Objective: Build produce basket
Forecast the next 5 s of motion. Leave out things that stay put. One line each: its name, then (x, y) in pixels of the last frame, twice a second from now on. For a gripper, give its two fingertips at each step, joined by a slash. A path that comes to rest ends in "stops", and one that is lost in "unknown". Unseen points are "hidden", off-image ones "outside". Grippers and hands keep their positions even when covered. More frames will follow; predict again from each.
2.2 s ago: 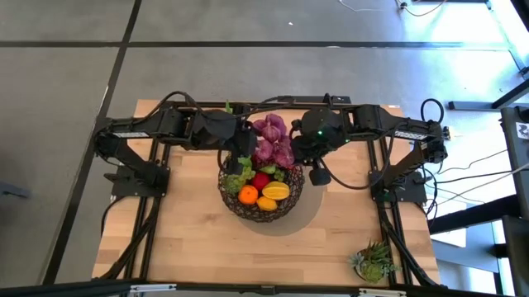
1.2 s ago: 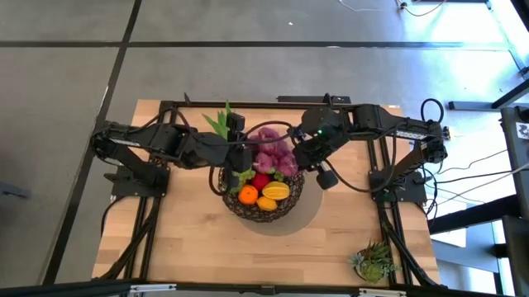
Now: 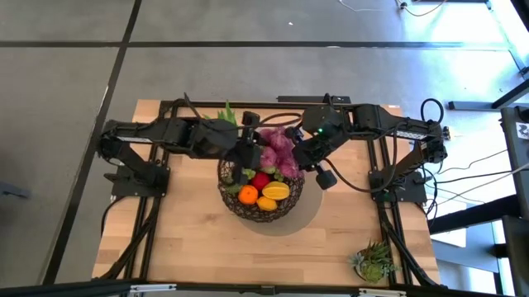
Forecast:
purple onion string: (278, 153) (284, 158) (282, 153) (281, 151) (281, 154) (279, 153) (276, 149) (269, 164) (265, 177) (267, 184) (272, 185)
robot's left gripper: (273, 145)/(271, 153) (279, 147)/(277, 155) (279, 140)/(278, 148) (282, 137)/(281, 145) (283, 141)/(283, 143) (282, 142)/(282, 143) (276, 139)/(276, 139) (267, 147)/(267, 147) (262, 161)/(262, 161) (268, 174)/(268, 174) (277, 177)/(277, 177)
robot's right gripper: (287, 174)/(287, 174) (287, 175)/(287, 175) (287, 174)/(287, 174) (287, 174)/(286, 174) (286, 174)/(286, 174) (286, 173)/(284, 170) (285, 163)/(282, 155) (298, 161)/(295, 154) (302, 158)/(300, 150) stops

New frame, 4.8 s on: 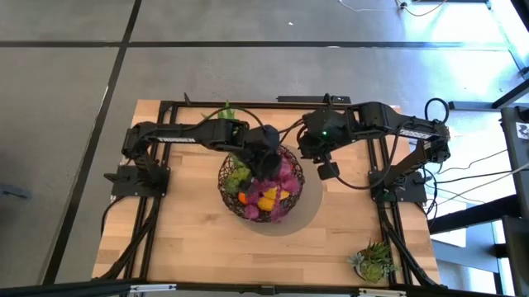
purple onion string: (270, 186) (274, 185) (279, 186) (285, 182) (290, 182) stops
robot's left gripper: (273, 179)/(273, 179) (281, 176)/(281, 176) (285, 176)/(285, 176) (287, 167)/(285, 171) (287, 166)/(284, 172) (284, 161)/(282, 167) (268, 150)/(267, 156) (253, 141)/(252, 148) (249, 145)/(248, 152) stops
robot's right gripper: (301, 158)/(299, 150) (302, 158)/(299, 150) (302, 158)/(299, 150) (302, 158)/(299, 151) (303, 158)/(300, 150) (307, 156)/(305, 148) (306, 174)/(303, 167) (300, 189)/(297, 183) (294, 187)/(291, 181) (291, 184)/(289, 178) (291, 183)/(290, 176)

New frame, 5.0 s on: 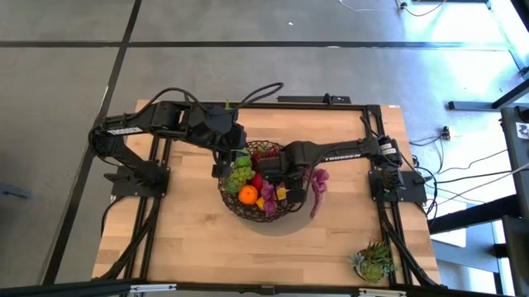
robot's right gripper: (291, 183)/(290, 176) (291, 185)/(290, 178) (291, 184)/(290, 177) (290, 181)/(290, 180) (286, 179)/(286, 179) (290, 178)/(290, 178) (286, 179)/(286, 172) (304, 164)/(306, 156) (310, 182)/(311, 175) (304, 182)/(304, 175) (306, 182)/(306, 175)

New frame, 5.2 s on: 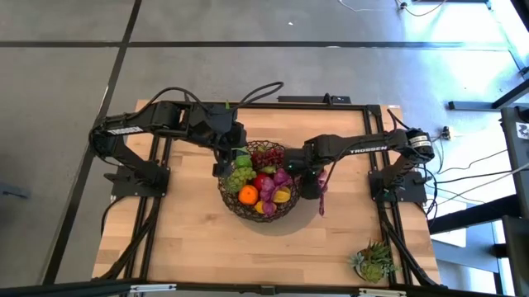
purple onion string: (293, 181) (293, 181) (288, 175) (280, 171) (271, 167) (263, 163) (260, 171) (256, 179) (258, 177) (261, 174) (261, 173)
robot's right gripper: (305, 182)/(305, 176) (305, 180)/(305, 178) (302, 169)/(302, 168) (278, 154)/(278, 153) (276, 152)/(276, 151) (273, 162)/(273, 161) (270, 170)/(270, 170) (267, 181)/(267, 180) (265, 181)/(266, 175) (272, 174)/(273, 168) (279, 174)/(280, 168)

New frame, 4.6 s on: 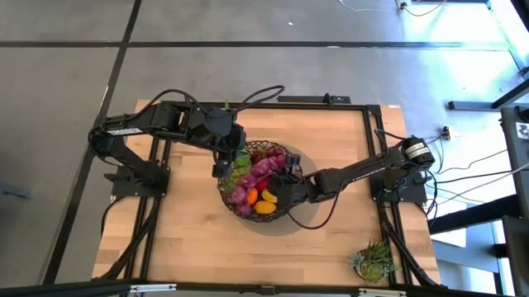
robot's left gripper: (248, 145)/(248, 152) (244, 146)/(244, 153) (238, 139)/(238, 144) (213, 134)/(213, 134) (183, 127)/(183, 127) (183, 139)/(183, 139) (184, 142)/(184, 142) (182, 143)/(182, 143) (192, 153)/(192, 153) (203, 167)/(203, 167) (206, 178)/(206, 178)
robot's right gripper: (274, 176)/(275, 170) (282, 172)/(283, 166) (296, 161)/(297, 157) (333, 139)/(333, 139) (353, 140)/(353, 140) (354, 147)/(354, 147) (353, 153)/(353, 153) (353, 156)/(353, 156) (354, 156)/(354, 156) (341, 167)/(341, 167) (333, 178)/(333, 178)

